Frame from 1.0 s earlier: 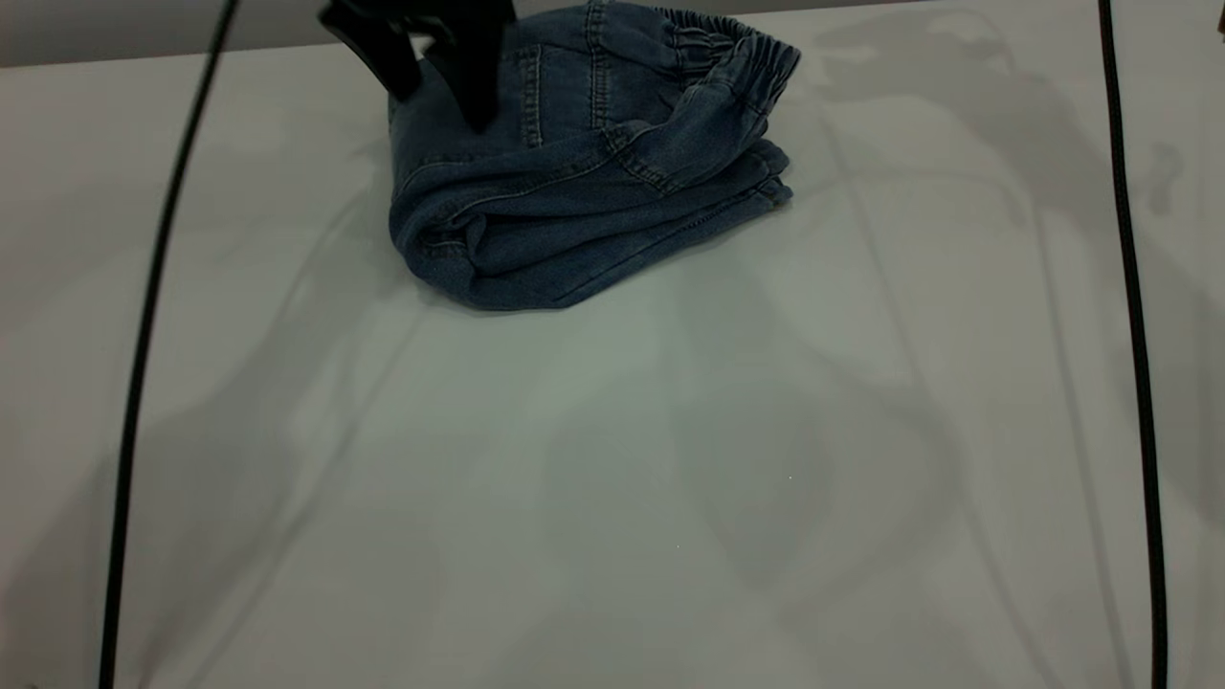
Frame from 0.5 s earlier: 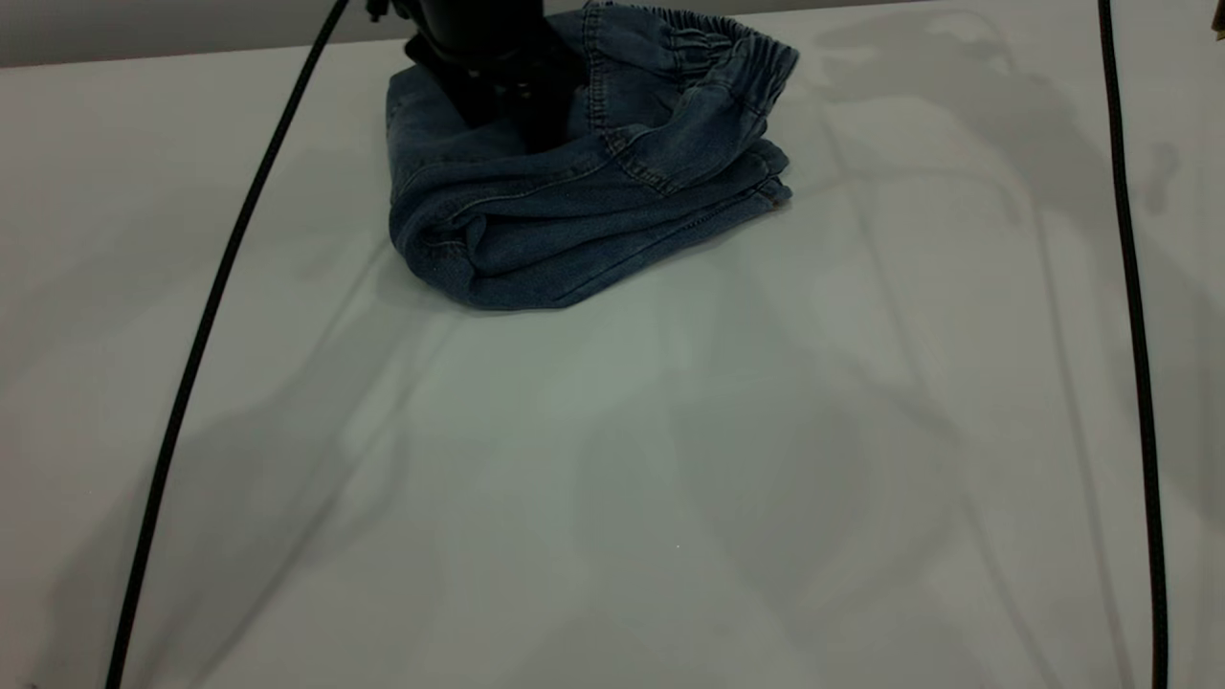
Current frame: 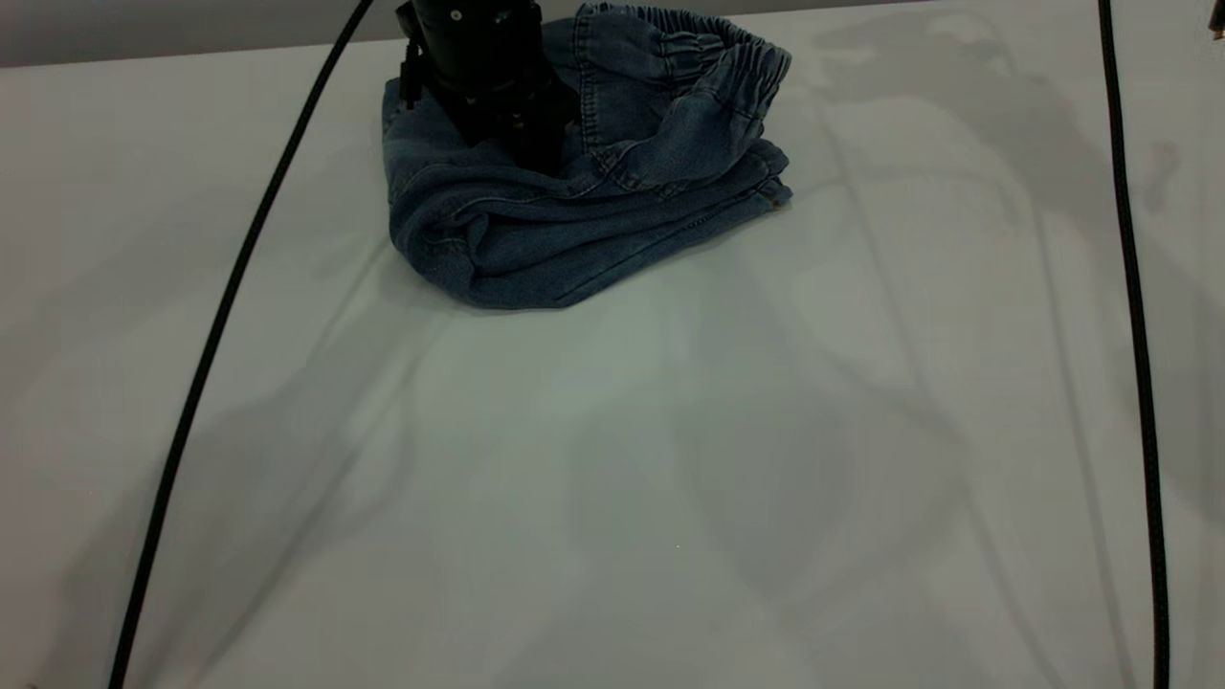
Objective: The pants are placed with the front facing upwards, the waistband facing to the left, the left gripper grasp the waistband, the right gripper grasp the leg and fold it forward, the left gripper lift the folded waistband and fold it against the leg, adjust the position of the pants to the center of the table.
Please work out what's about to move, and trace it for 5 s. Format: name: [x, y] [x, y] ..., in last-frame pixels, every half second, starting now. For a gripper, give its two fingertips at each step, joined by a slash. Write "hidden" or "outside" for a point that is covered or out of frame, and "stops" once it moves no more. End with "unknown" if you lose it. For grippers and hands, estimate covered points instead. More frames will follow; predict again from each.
folded blue denim pants: [576, 155] [596, 192] [609, 214] stops
robot's left gripper: [497, 141]/[543, 181] [537, 183]/[552, 229] [556, 162]/[554, 207] outside outside outside stops

